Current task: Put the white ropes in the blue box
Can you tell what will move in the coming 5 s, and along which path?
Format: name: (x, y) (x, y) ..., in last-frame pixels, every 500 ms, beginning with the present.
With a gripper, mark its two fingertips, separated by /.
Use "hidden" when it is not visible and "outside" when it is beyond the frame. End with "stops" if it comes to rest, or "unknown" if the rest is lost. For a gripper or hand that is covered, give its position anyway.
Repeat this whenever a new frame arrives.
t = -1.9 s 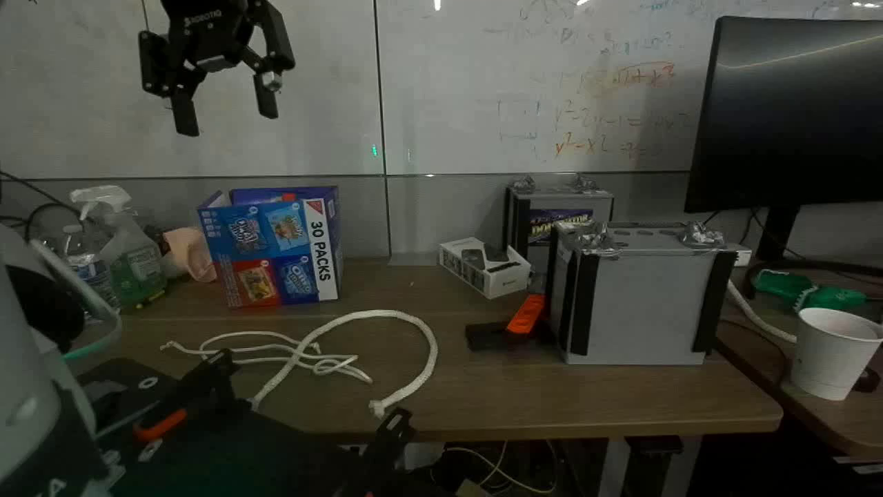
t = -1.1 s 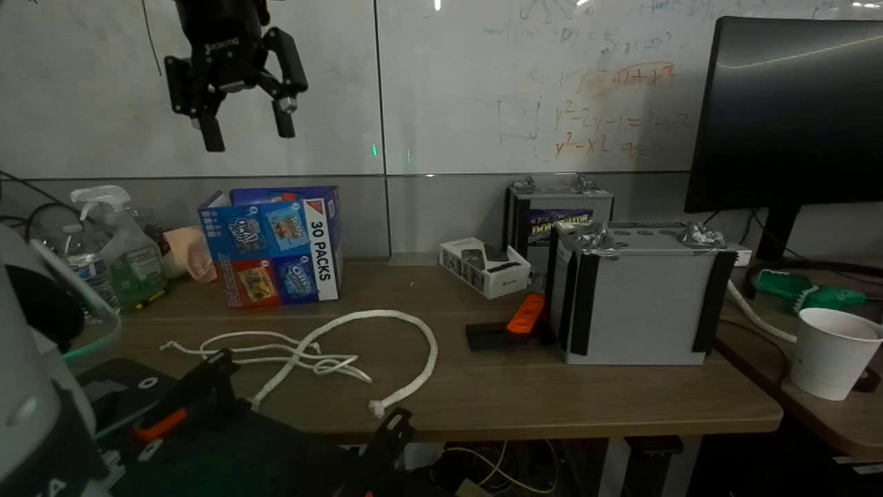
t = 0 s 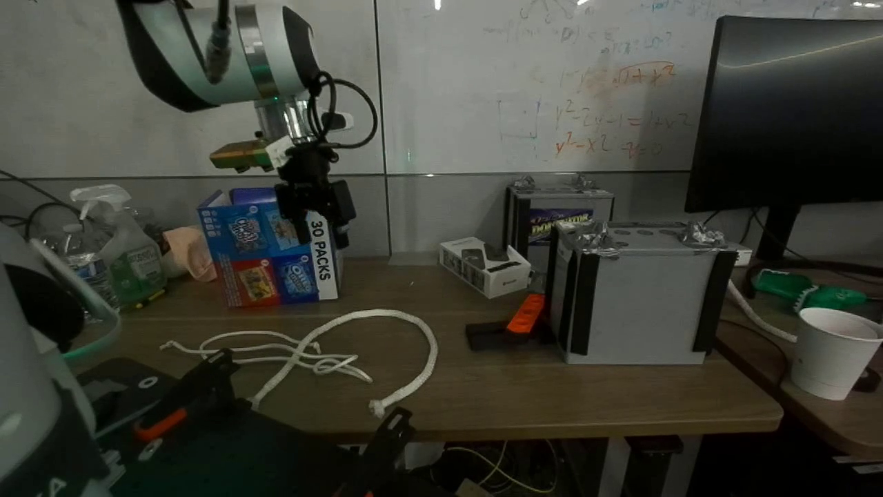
thick white rope: (350, 359) (350, 359) (350, 359) (350, 359) (350, 359) (350, 359) (350, 359) (350, 359) (350, 359) (348, 350) (328, 305)
gripper: (345, 249)/(310, 245) (341, 275)/(324, 259) (333, 300)/(330, 276) (349, 313)/(345, 289) (364, 310)/(358, 289) (371, 320)/(365, 299) (374, 327)/(368, 306) (374, 329)/(369, 311) (371, 322)/(370, 316) (367, 310)/(366, 308) (330, 246)/(330, 243)

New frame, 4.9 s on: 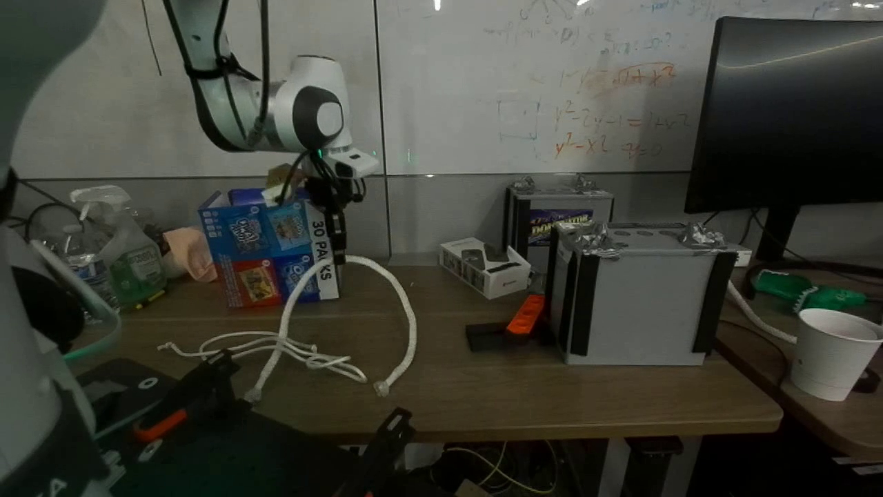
thick white rope: (335, 323) (307, 253) (251, 162) (219, 91) (255, 97) (270, 124) (270, 148) hidden hidden hidden hidden
gripper: (341, 265)/(341, 262) (301, 188)/(301, 186) (233, 90)/(234, 89) (178, 3)/(178, 1) (241, 28)/(241, 26) (256, 55)/(256, 53) (257, 80)/(257, 78) (251, 95)/(249, 91) (224, 101)/(233, 97) (235, 142)/(258, 138) (281, 244)/(304, 227)

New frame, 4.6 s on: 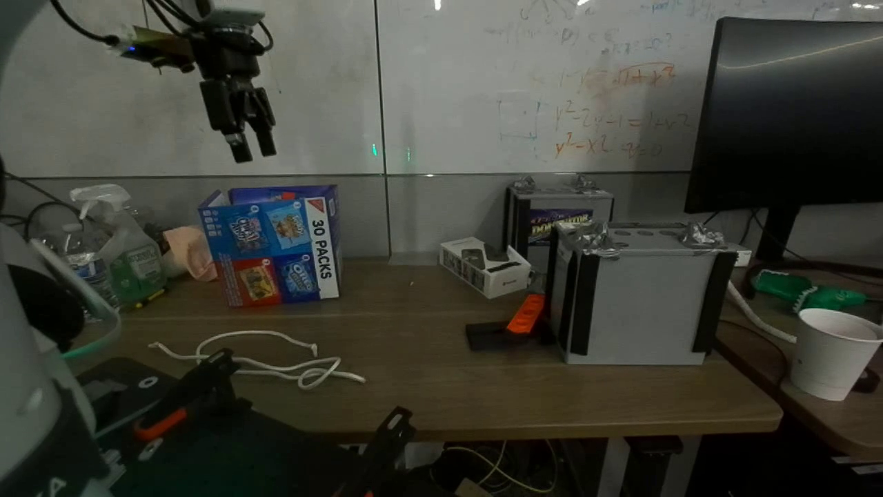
thin white rope: (265, 360) (265, 360) (265, 360) (265, 360) (265, 360) (265, 360) (265, 361) (266, 361) (267, 349) (273, 307) (266, 250)
gripper: (248, 163)/(271, 157) (285, 260)/(307, 239) (287, 330)/(312, 301) (266, 379)/(295, 347) (272, 387)/(300, 355) (283, 394)/(309, 360) (285, 397)/(308, 364) (297, 385)/(305, 371) (312, 364)/(314, 359) (311, 281)/(312, 277) (271, 199)/(272, 196)

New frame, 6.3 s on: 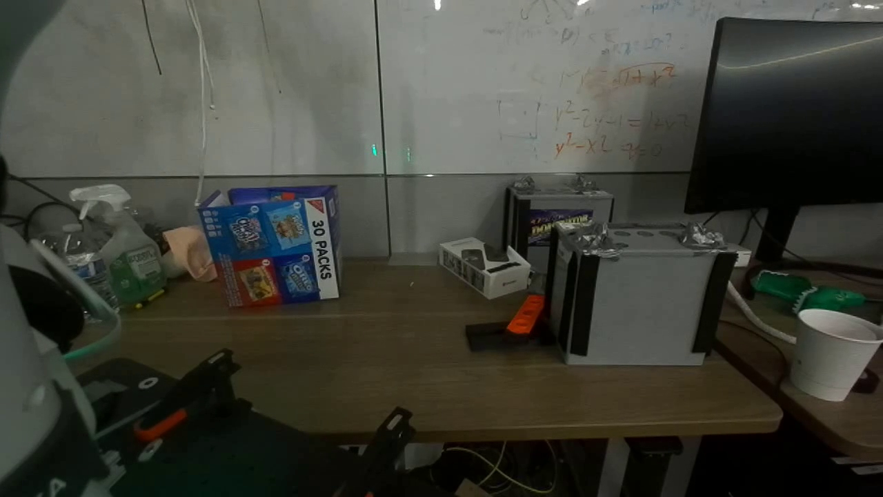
thin white rope: (201, 69) (227, 75) (252, 81) (253, 106) (242, 148) (246, 177) hidden hidden hidden hidden hidden
gripper: outside outside outside (251, 29)/(253, 26) (238, 91)/(239, 88) (246, 130)/(247, 127) (253, 142)/(251, 137) (252, 142)/(243, 141) (240, 85)/(222, 103) (257, 33)/(225, 57) outside

